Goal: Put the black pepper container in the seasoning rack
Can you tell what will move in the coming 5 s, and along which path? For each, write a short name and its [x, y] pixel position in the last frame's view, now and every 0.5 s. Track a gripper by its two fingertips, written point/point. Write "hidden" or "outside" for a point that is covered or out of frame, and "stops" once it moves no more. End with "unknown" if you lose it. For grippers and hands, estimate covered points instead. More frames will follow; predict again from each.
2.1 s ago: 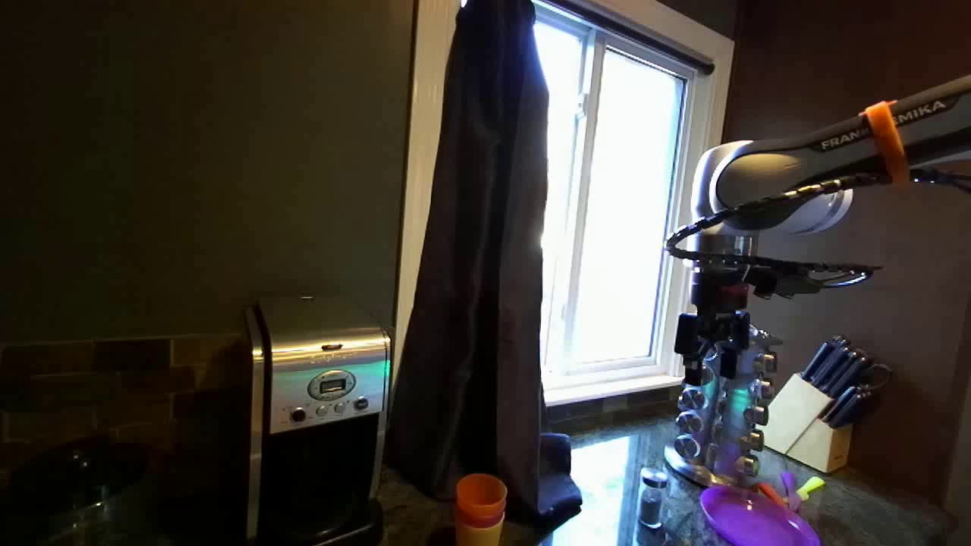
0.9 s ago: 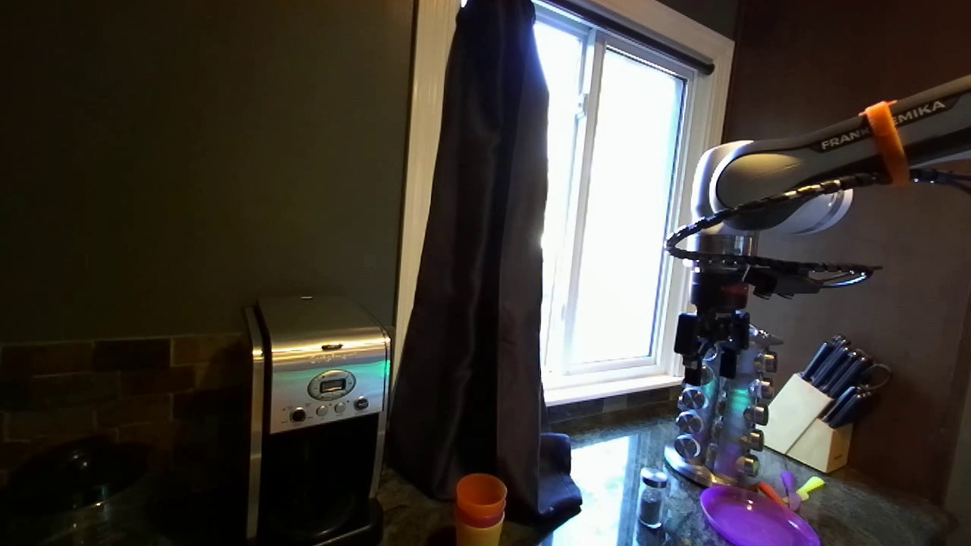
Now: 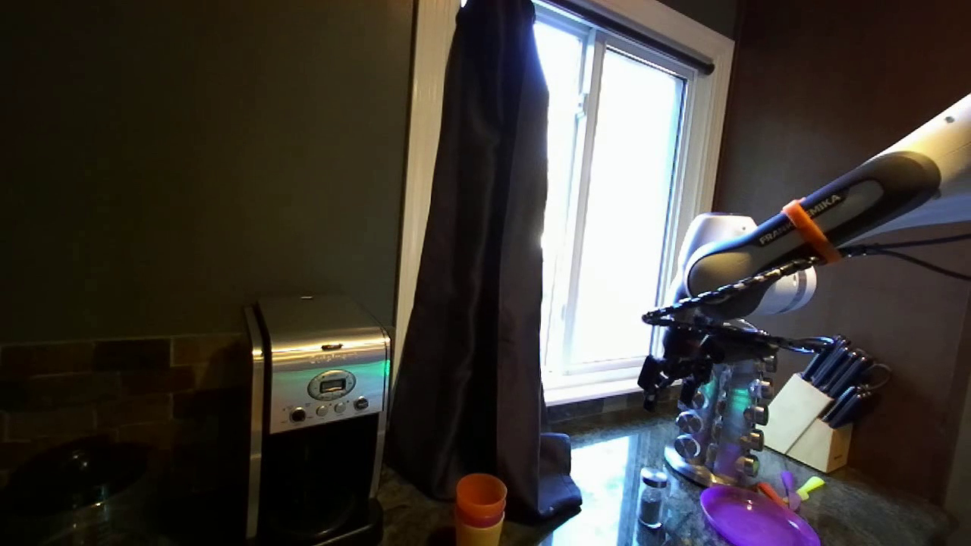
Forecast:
black pepper jar with silver lid: [652, 499] [652, 499] [652, 499] [652, 499] [653, 498] [655, 497] [657, 489] [670, 462] [684, 440] hidden hidden
gripper: [684, 402]/[651, 410] [677, 434]/[645, 444] [679, 455]/[647, 467] [678, 460]/[646, 473] [674, 477]/[643, 490] [669, 489]/[645, 498] [667, 490]/[651, 498] [680, 446]/[660, 452] [697, 430]/[671, 432] [711, 413]/[683, 412] [717, 389]/[690, 390]

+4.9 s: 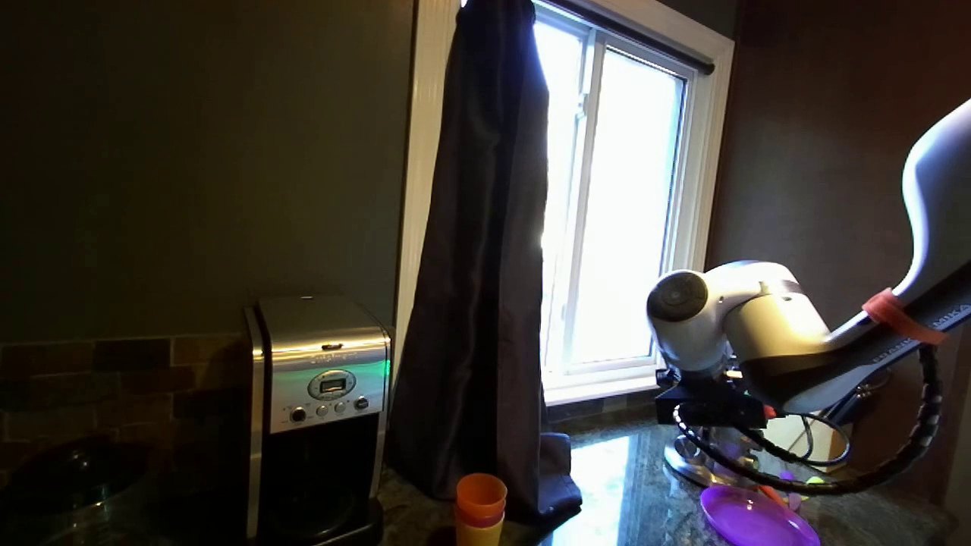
gripper: [719, 394]/[691, 394] [703, 386]/[677, 387] [701, 385]/[675, 386] [722, 367]/[696, 367] [726, 352]/[701, 351] [717, 347]/[693, 345] [710, 352]/[686, 350] stops

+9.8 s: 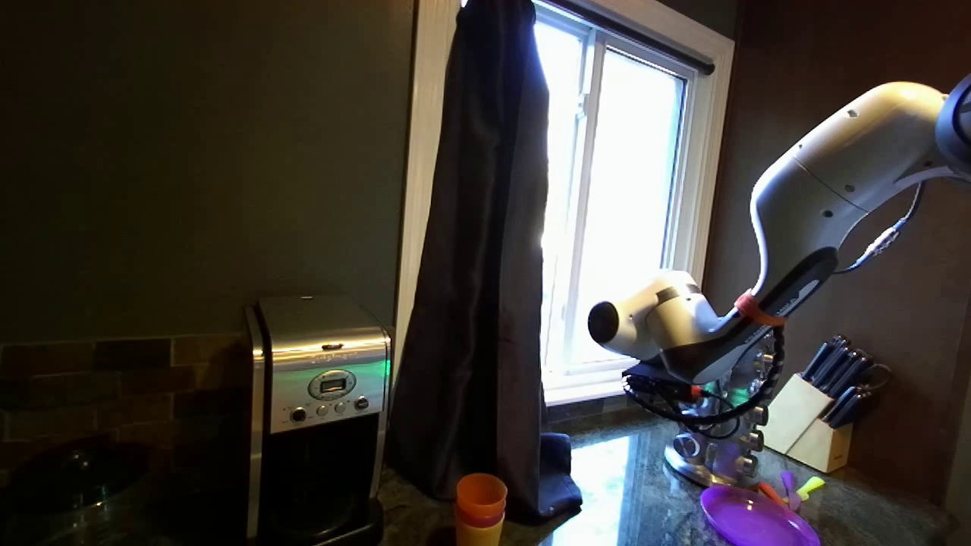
gripper: [706, 354]/[685, 352] [711, 362]/[690, 359] [711, 362]/[689, 358] [712, 358]/[690, 353] [717, 358]/[692, 352] [736, 354]/[693, 343] [724, 346]/[680, 339] [722, 342]/[677, 340] [693, 349]/[672, 350] [683, 367]/[683, 367] [689, 370]/[689, 370]

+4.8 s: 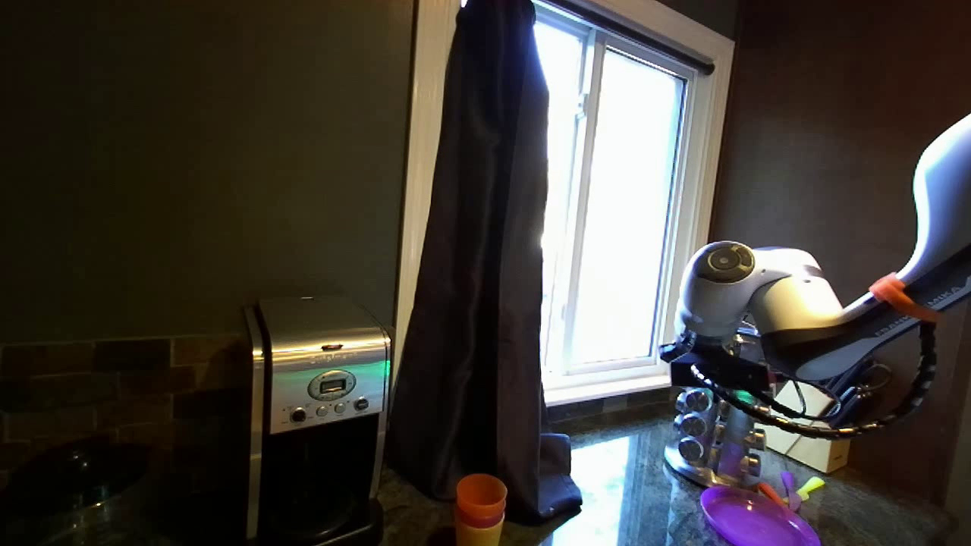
gripper: [689, 371]/[689, 371] [693, 370]/[693, 370] [700, 366]/[699, 366] [701, 359]/[701, 359] [705, 356]/[704, 356] [706, 354]/[705, 354] [705, 346]/[704, 346] [704, 343]/[704, 343] [698, 346]/[697, 346] [696, 356]/[696, 356] [698, 358]/[697, 358]

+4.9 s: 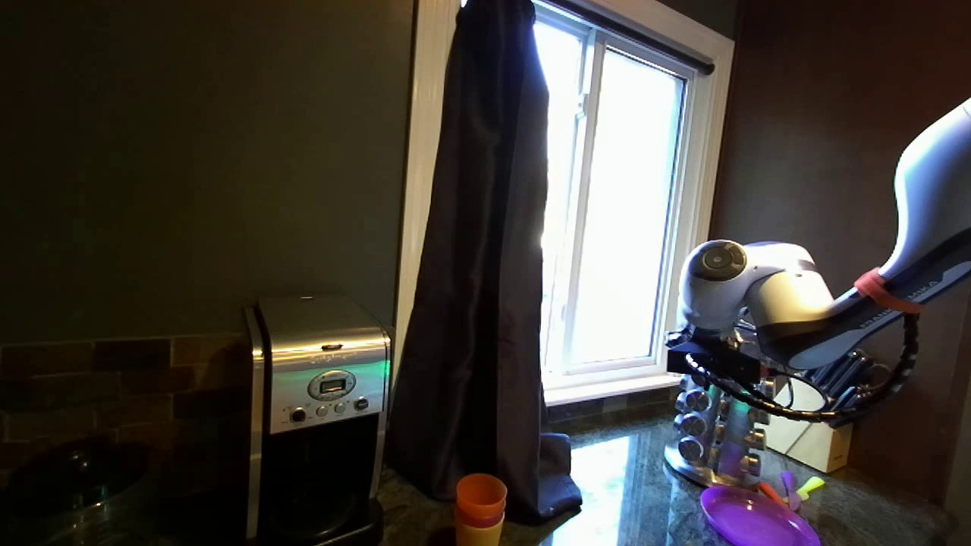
gripper: [697, 359]/[696, 359] [699, 354]/[699, 354] [702, 352]/[702, 352] [703, 349]/[702, 349] [705, 350]/[704, 349] [704, 347]/[704, 347] [702, 348]/[701, 348] [697, 352]/[697, 352] [681, 366]/[680, 366] [671, 394]/[646, 399] [673, 434]/[637, 444]

